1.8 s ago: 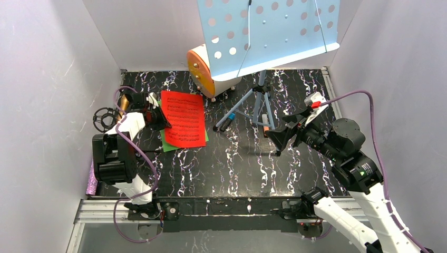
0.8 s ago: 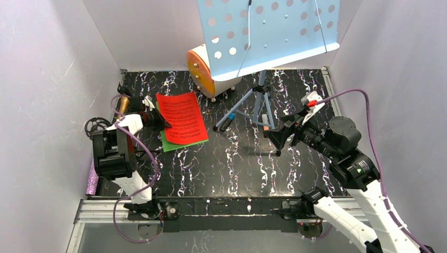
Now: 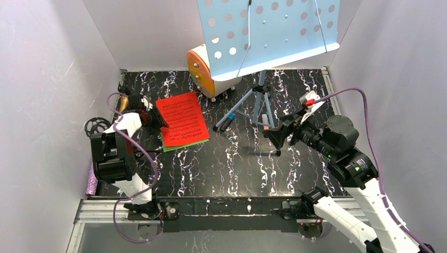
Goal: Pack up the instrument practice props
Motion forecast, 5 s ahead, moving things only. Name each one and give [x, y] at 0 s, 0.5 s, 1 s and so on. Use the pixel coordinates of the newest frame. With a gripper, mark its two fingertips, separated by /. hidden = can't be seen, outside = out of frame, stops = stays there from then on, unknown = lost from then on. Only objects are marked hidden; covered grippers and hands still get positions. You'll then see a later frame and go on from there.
light blue music stand: [265, 53] [265, 53] [265, 53] [265, 53] [264, 53] [266, 53] [270, 54] [274, 57] stops
robot's left gripper: [161, 130]/[168, 126] [166, 119]/[176, 114] [177, 119]/[190, 116] [166, 121]/[183, 122] [158, 125]/[177, 125] [153, 126]/[173, 125] [148, 127]/[168, 125] [149, 127]/[168, 125] [156, 128]/[175, 127] [166, 127]/[183, 128] [186, 119]/[200, 120]
robot's right gripper: [263, 129]/[279, 117] [259, 128]/[276, 121] [254, 110]/[272, 107] [251, 102]/[267, 98] [255, 100]/[260, 97] [257, 103]/[260, 102] [256, 105]/[260, 106] [254, 109]/[257, 110] [244, 118]/[258, 125] [240, 118]/[258, 121] [252, 111]/[266, 111]

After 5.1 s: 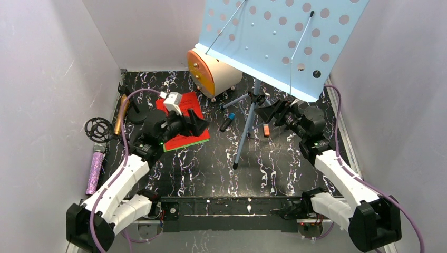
light blue music stand: [274, 57] [274, 57] [274, 57] [274, 57] [272, 65] [272, 66] [272, 67] [272, 66] [272, 65] [270, 65] [266, 64]
robot's left gripper: [195, 120]/[209, 122] [224, 129]/[238, 134] [240, 137]/[251, 143] [245, 142]/[247, 143] [241, 152]/[243, 154] [237, 143]/[247, 150] [239, 106]/[248, 114] [250, 95]/[258, 104] [257, 98]/[259, 101] [256, 99]/[258, 102] [253, 99]/[255, 102]
robot's right gripper: [256, 108]/[267, 108] [259, 103]/[264, 105] [259, 101]/[262, 102] [260, 101]/[261, 101] [259, 109]/[260, 109] [258, 114]/[259, 114] [256, 116]/[257, 116] [255, 116]/[256, 116] [256, 114]/[256, 114] [255, 114]/[255, 114] [252, 114]/[252, 114]

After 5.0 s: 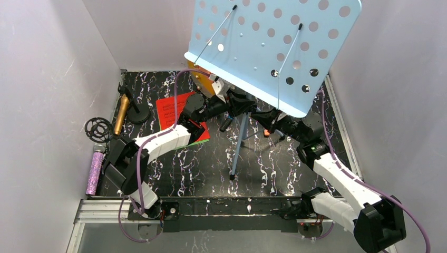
robot's right gripper: [252, 114]/[252, 114] [253, 118]/[253, 118] [250, 122]/[254, 113] [249, 114]/[252, 109] [248, 112]/[250, 107] [251, 111]/[252, 107] [253, 113]/[255, 107] [247, 121]/[264, 110] [254, 105]/[262, 111] [252, 105]/[255, 110] [250, 107]/[252, 110]

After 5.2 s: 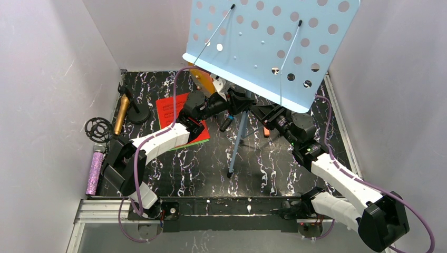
robot's right gripper: [250, 107]/[252, 110] [250, 110]/[255, 107] [250, 112]/[255, 105] [250, 112]/[254, 105] [253, 111]/[253, 106] [255, 117]/[264, 103] [251, 115]/[267, 111] [255, 106]/[264, 112] [255, 104]/[260, 108] stops

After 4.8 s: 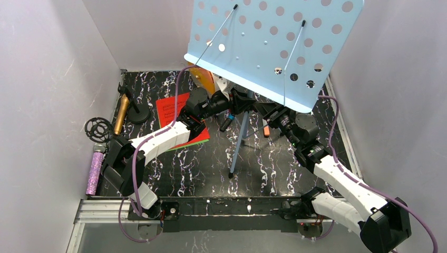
robot's right gripper: [255, 103]/[259, 108] [253, 105]/[257, 109] [253, 106]/[256, 109] [251, 109]/[256, 107] [252, 114]/[257, 107] [255, 113]/[256, 108] [248, 120]/[263, 109] [252, 110]/[259, 113] [255, 105]/[258, 109] [252, 105]/[254, 106] [252, 108]/[254, 105]

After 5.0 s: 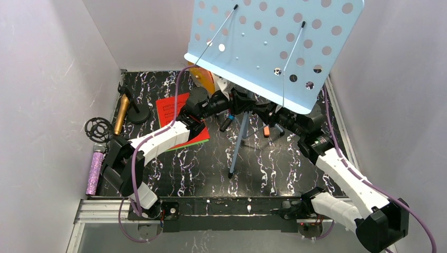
robot's right gripper: [252, 109]/[254, 106] [251, 117]/[256, 108] [251, 120]/[256, 113] [253, 113]/[259, 106] [253, 111]/[255, 108] [254, 108]/[255, 106] [253, 110]/[256, 102] [250, 112]/[267, 104] [252, 107]/[261, 112] [254, 104]/[259, 109] [252, 107]/[253, 108]

